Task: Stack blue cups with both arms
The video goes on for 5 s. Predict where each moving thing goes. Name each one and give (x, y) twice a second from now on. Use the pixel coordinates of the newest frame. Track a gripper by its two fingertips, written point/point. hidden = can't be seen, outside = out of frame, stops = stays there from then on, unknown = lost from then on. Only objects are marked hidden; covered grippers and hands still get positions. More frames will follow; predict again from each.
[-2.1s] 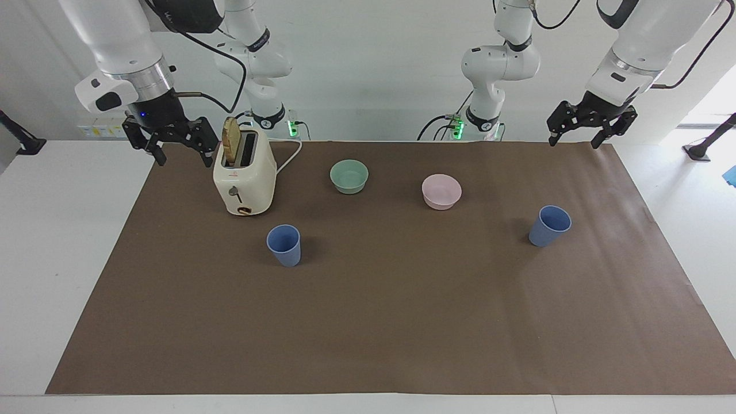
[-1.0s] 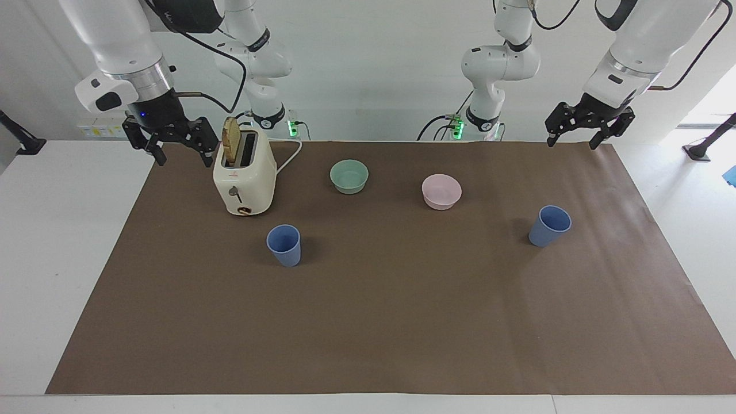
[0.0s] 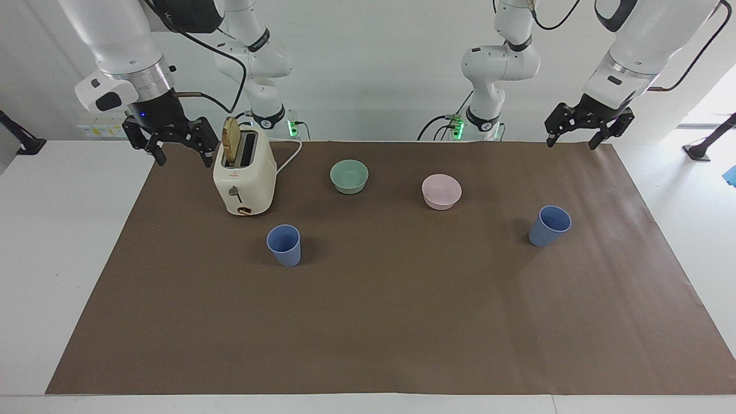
blue cup: (550, 225) (550, 225) (550, 225) (550, 225) (550, 225) (550, 225) (550, 225) (550, 226) (550, 228) (525, 227) (460, 233)
robot's left gripper: (552, 144)/(592, 146) (552, 144)/(591, 146) (552, 144)/(591, 146) (562, 149)/(600, 150) (598, 187)/(631, 181) (568, 215)/(596, 207) (557, 224)/(583, 216) (561, 224)/(568, 222) (564, 224)/(565, 223) (552, 219)/(553, 219) (474, 222)/(476, 222)

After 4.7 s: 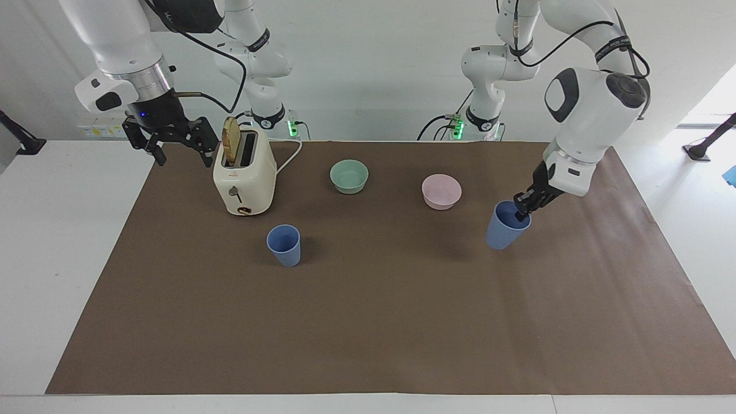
blue cup: (507, 225) (430, 238) (412, 239) (398, 241) stops
robot's left gripper: (521, 219)/(522, 219) (443, 231)/(444, 231) (416, 237)/(418, 236) (409, 237)/(411, 237) (409, 242)/(418, 239) (437, 233)/(467, 224) (496, 210)/(531, 207) (535, 193)/(572, 195) (554, 157)/(595, 161) (564, 136)/(606, 139) (566, 135)/(609, 138)
robot's right gripper: (164, 162)/(208, 164) (164, 162)/(208, 164) (164, 162)/(208, 164) (164, 162)/(208, 164) (163, 162)/(206, 164) (163, 162)/(206, 164) (177, 173)/(219, 174) (212, 215)/(251, 213) (232, 237)/(267, 235) (242, 243)/(276, 240) (252, 249)/(282, 245)

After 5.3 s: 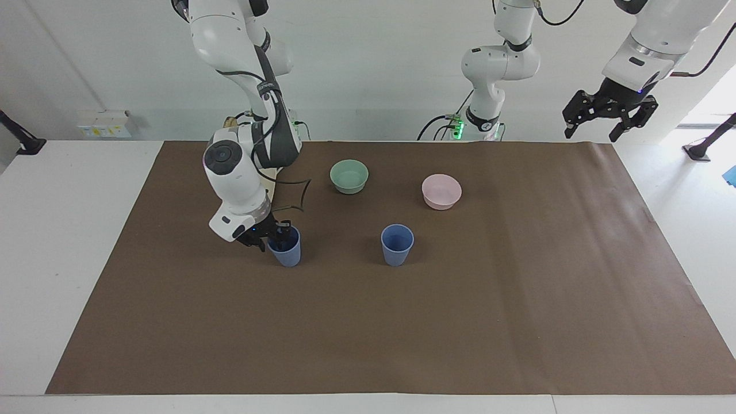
blue cup: (284, 245) (287, 246) (305, 232) (354, 221) (385, 214) (397, 223) (398, 228) (398, 229) (400, 235) (399, 239) (398, 240)
robot's right gripper: (263, 249)/(280, 247) (273, 249)/(274, 249) (289, 234)/(290, 234) (339, 222)/(340, 222) (370, 214)/(371, 213) (382, 228)/(383, 227) (381, 231)/(383, 231) (381, 232)/(383, 232) (385, 239)/(386, 239) (383, 241)/(388, 240) (373, 243)/(392, 239)

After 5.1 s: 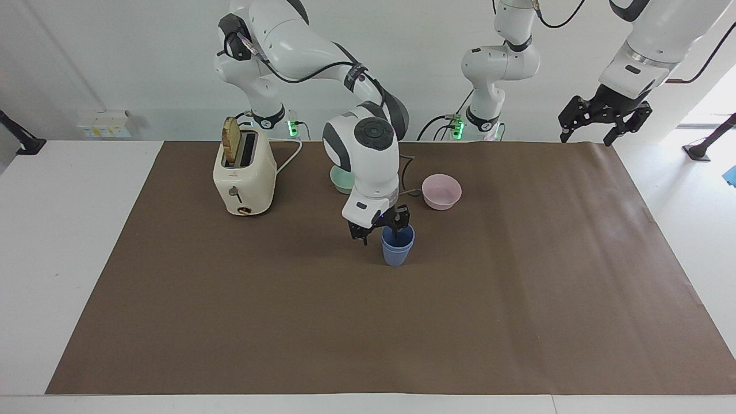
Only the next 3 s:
robot's right gripper: (366, 243)/(392, 237) (324, 229)/(363, 225) (260, 216)/(303, 214) (232, 195)/(276, 195) (189, 172)/(237, 173) (141, 168)/(188, 168) (141, 160)/(187, 160)

